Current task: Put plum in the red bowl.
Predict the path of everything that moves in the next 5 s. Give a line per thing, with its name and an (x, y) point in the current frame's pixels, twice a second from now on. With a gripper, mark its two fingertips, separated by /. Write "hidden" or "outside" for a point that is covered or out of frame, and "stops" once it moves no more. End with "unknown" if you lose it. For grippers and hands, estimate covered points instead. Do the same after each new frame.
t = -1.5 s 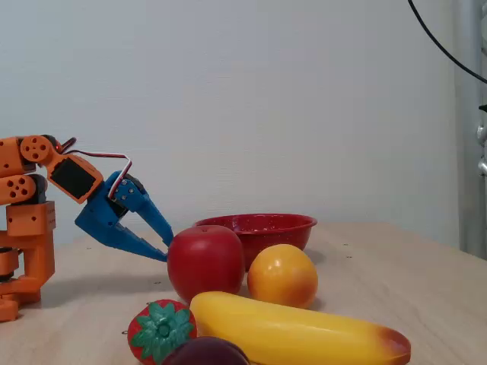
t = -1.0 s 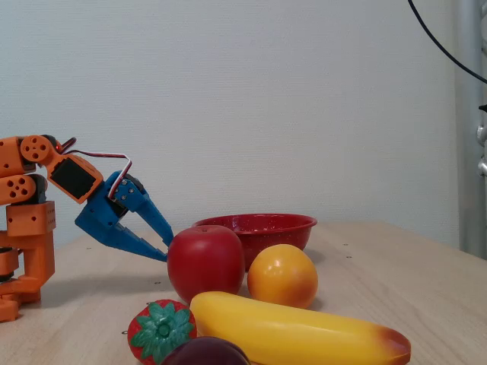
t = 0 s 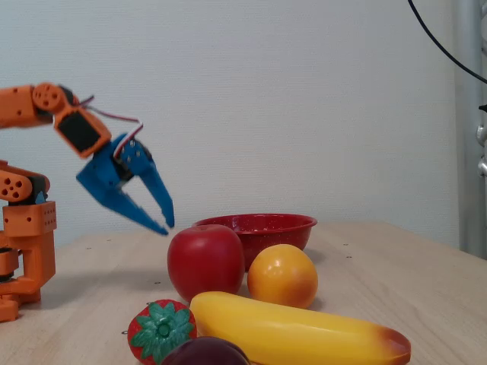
blue robot gripper: (167, 233)/(172, 227) (167, 192)/(173, 184) (167, 150)/(173, 142) (157, 151)/(182, 139) (134, 214)/(202, 192) (110, 278)/(223, 246) (107, 348)/(285, 249) (105, 363)/(307, 281) (112, 363)/(316, 319) (121, 363)/(320, 332) (128, 363)/(323, 338)

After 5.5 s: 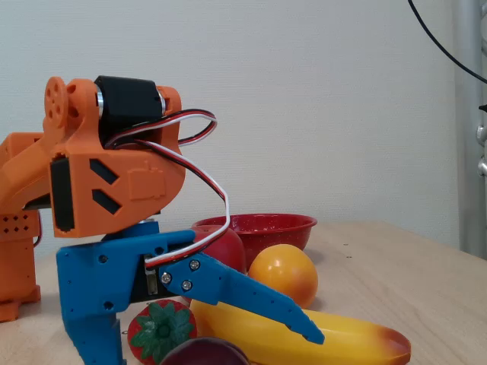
dark purple plum: (205, 359) (205, 359) (205, 359) (204, 359) (198, 359) (192, 360) (195, 306) (241, 113) (209, 93) (228, 156) (255, 221)
blue robot gripper: (128, 363)/(323, 341) (126, 363)/(322, 343) (128, 363)/(323, 347) (128, 363)/(307, 363) (130, 363)/(290, 363) (132, 363)/(272, 363) (146, 325)/(272, 317) (218, 154)/(294, 114) (197, 125)/(245, 87) (214, 181)/(255, 153) (233, 230)/(277, 212)

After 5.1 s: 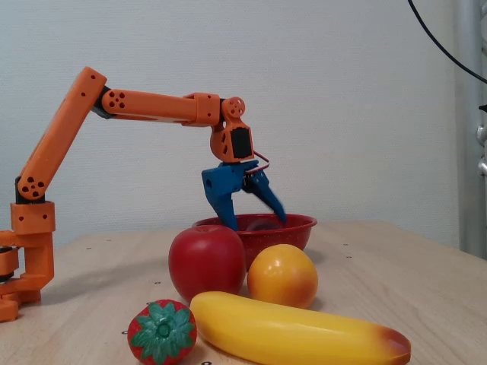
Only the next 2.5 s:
dark purple plum: (263, 235) (280, 236) (258, 241) stops
blue robot gripper: (237, 238)/(285, 222) (235, 198)/(272, 181) (225, 155)/(231, 148) (206, 194)/(211, 186) (187, 232)/(192, 224) (172, 263)/(176, 255)

